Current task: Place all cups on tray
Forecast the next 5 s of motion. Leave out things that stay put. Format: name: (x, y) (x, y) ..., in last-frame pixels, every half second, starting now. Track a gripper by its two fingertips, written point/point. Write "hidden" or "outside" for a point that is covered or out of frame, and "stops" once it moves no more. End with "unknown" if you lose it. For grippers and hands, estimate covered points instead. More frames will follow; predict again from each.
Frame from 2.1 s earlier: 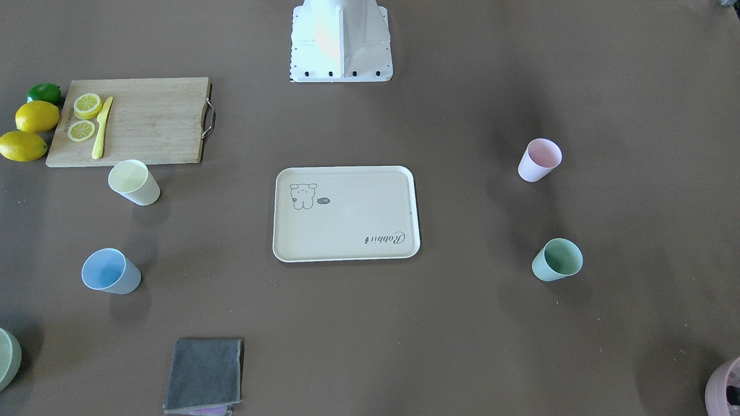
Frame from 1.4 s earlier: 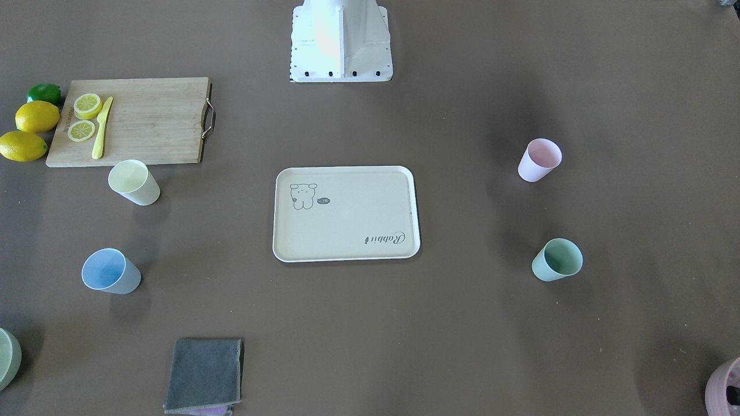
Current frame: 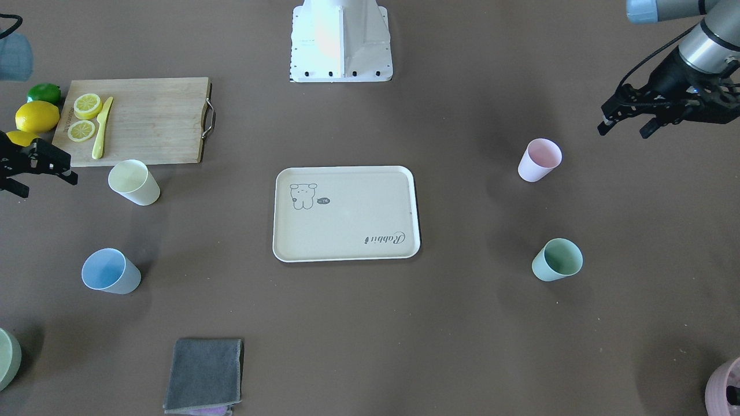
cream cup: (134, 183) (134, 183) (134, 183) (175, 183) (231, 184) (273, 183) (291, 183) (298, 184) stops
pink cup: (539, 159) (539, 159) (539, 159) (539, 159) (539, 159) (539, 159) (516, 159) (480, 159) (414, 164) (395, 171) (388, 177)
robot's left gripper: (640, 137)/(600, 133) (615, 135)/(576, 132) (611, 134)/(572, 132) (598, 137)/(564, 135) (581, 148)/(551, 146) (567, 156)/(545, 155) (540, 156)/(536, 156) (502, 158)/(501, 158) (427, 160)/(426, 160) (401, 171)/(400, 171) (407, 174)/(391, 174)
robot's right gripper: (77, 181)/(32, 194) (115, 175)/(74, 187) (124, 187)/(92, 197) (138, 188)/(134, 190) (208, 189)/(207, 189) (264, 188)/(262, 188) (275, 183)/(273, 184) (283, 185)/(281, 185) (268, 196)/(241, 201) (184, 219)/(140, 227) (103, 259)/(56, 264)

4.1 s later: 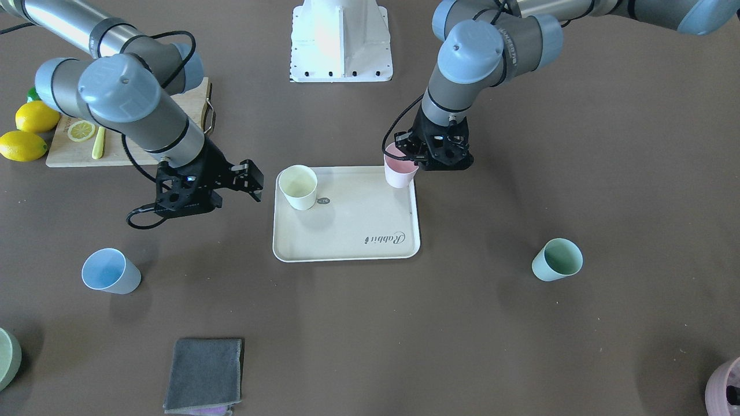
pink cup: (400, 165) (393, 172) (388, 177) stops
blue cup: (111, 272) (111, 272) (114, 271) (125, 269) (136, 268) (187, 256) (257, 239) (274, 231) (291, 222) stops
green cup: (557, 260) (557, 260) (557, 260) (557, 260) (557, 260) (557, 260) (550, 259) (528, 256) (506, 254) (437, 238) (400, 226)
robot's left gripper: (417, 162)/(416, 162) (400, 173)/(399, 173) (412, 174)/(388, 174) (438, 184)/(397, 186) (514, 206)/(470, 205) (608, 231)/(562, 228) (604, 256)/(561, 254) (581, 261)/(562, 260) (533, 257)/(532, 257) (446, 237)/(445, 237) (407, 221)/(406, 221)
robot's right gripper: (258, 199)/(225, 204) (163, 228)/(118, 236) (96, 263)/(50, 267) (100, 265)/(63, 267) (101, 265)/(93, 266) (171, 261)/(170, 261) (251, 233)/(250, 233) (275, 219)/(274, 219) (289, 214)/(272, 216) (276, 218)/(233, 221) (250, 223)/(208, 225)

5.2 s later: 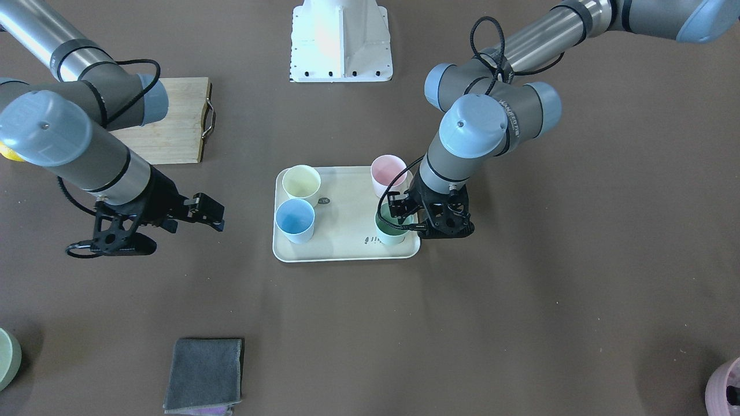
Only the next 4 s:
robot's left gripper: (418, 220)/(399, 220) (534, 218)/(489, 215) (699, 213)/(650, 203) outside/(732, 174) outside/(735, 169) outside/(727, 167) outside/(728, 168) outside/(736, 168) outside
robot's right gripper: (223, 227)/(180, 229) (126, 237)/(81, 242) (32, 237)/outside outside outside outside stops

